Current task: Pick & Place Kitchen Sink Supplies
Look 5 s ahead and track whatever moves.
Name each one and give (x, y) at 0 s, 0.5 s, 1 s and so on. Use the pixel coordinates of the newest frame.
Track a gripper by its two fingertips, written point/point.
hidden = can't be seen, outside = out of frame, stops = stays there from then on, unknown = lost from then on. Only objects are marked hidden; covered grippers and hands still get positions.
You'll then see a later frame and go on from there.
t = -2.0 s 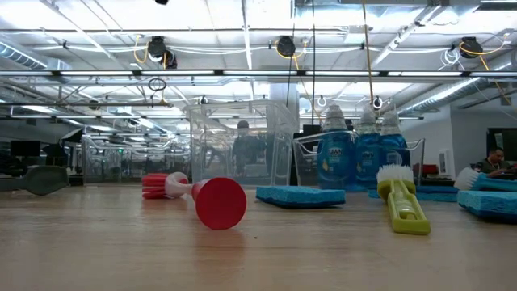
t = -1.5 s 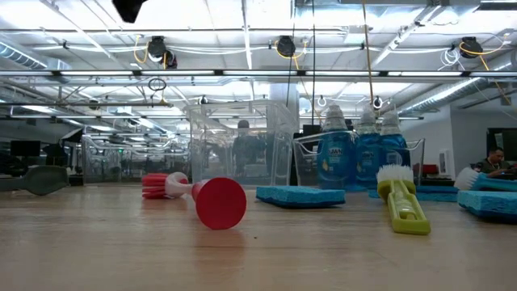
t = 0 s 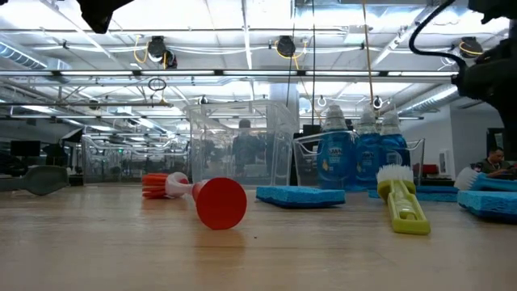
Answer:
blue dish brush: (496, 184) (496, 184) (496, 184) (496, 184) (497, 183) (501, 182) (426, 76) (383, 6) hidden (316, 11) (290, 3)
robot's right gripper: (515, 154)/outside outside outside outside outside outside (431, 97)/(432, 98) outside outside (308, 14)/(308, 15) outside

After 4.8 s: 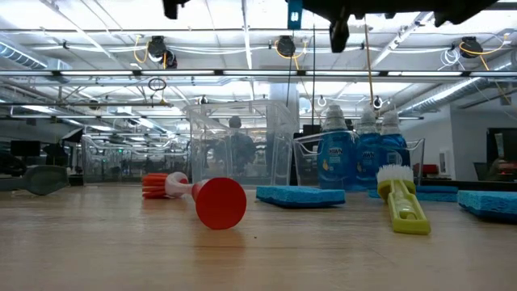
blue dish brush: (296, 4) (280, 2) (282, 1) (282, 1) (281, 1) (261, 8) (237, 17) (230, 31) (244, 77) (247, 116) (243, 131)
robot's left gripper: outside outside outside outside outside outside (244, 17)/(244, 16) (231, 30)/(231, 29) (249, 77)/(250, 76) (257, 115)/(258, 114) (252, 129)/(253, 128)
robot's right gripper: outside outside outside outside outside outside outside/(285, 1) outside outside/(324, 9) stops

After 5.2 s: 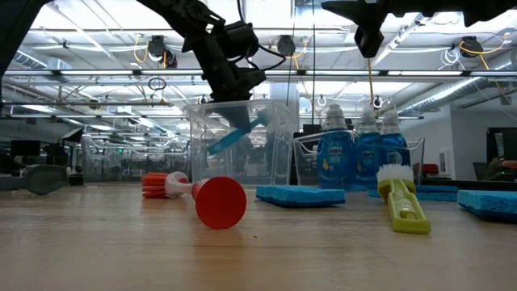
blue dish brush: (240, 133) (236, 136) (241, 178) stops
robot's left gripper: (248, 131)/(249, 131) (244, 135)/(244, 135) (240, 135)/(247, 134) (245, 101)/(255, 96) (245, 23)/(253, 8) outside outside outside (157, 16)/outside (134, 17)/outside (129, 14)/outside
robot's right gripper: outside/(324, 4) outside outside outside outside outside outside outside outside outside outside/(372, 8)

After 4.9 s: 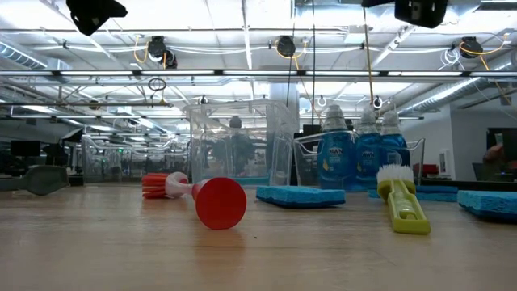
robot's right gripper: outside/(366, 3) (385, 10)/(397, 42) (367, 46)/(386, 70) (382, 109)/(408, 130) (385, 109)/(412, 130) (384, 109)/(410, 130) (354, 77)/(377, 101) (390, 111)/(422, 121) (388, 160)/(422, 165) (382, 199)/(417, 202) (374, 205)/(407, 208)

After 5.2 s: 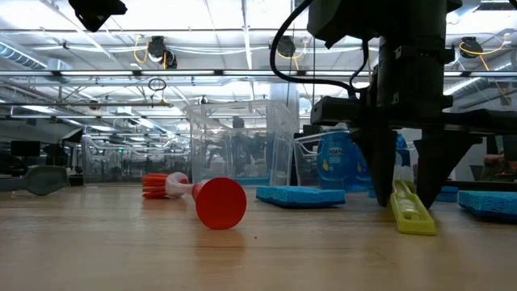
yellow-green dish brush: (406, 200) (419, 202) (413, 184) (325, 78) (257, 4) (242, 3) (239, 5) (241, 9) (243, 14) (247, 24) (251, 23)
robot's left gripper: (128, 11)/outside (128, 11)/outside (128, 11)/outside (129, 10)/outside outside outside outside (236, 12)/outside (253, 23)/(262, 1) (254, 29)/(264, 7) (251, 35)/(261, 16)
robot's right gripper: (374, 205)/(406, 208) (377, 206)/(403, 208) (371, 185)/(377, 186) (300, 85)/(304, 89) outside outside outside outside outside outside outside/(249, 2)

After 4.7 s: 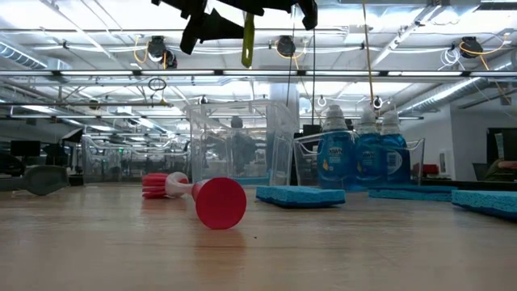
yellow-green dish brush: (249, 25) (253, 22) (254, 20) (248, 23) (242, 25) (232, 28) (232, 35) (237, 42) (248, 74) (250, 108) (250, 123)
robot's left gripper: (252, 34)/(262, 12) (256, 28)/(258, 23) (260, 24)/(260, 22) (259, 25)/(260, 23) (255, 34)/(256, 32) (235, 36)/(235, 34) (236, 43)/(237, 42) (233, 47)/(234, 46) (245, 78)/(246, 77) (247, 117)/(248, 116) (245, 121)/(246, 120)
robot's right gripper: outside/(247, 1) outside/(249, 2) outside/(249, 2) outside/(250, 1) outside/(259, 6) outside/(284, 12) outside outside outside outside outside

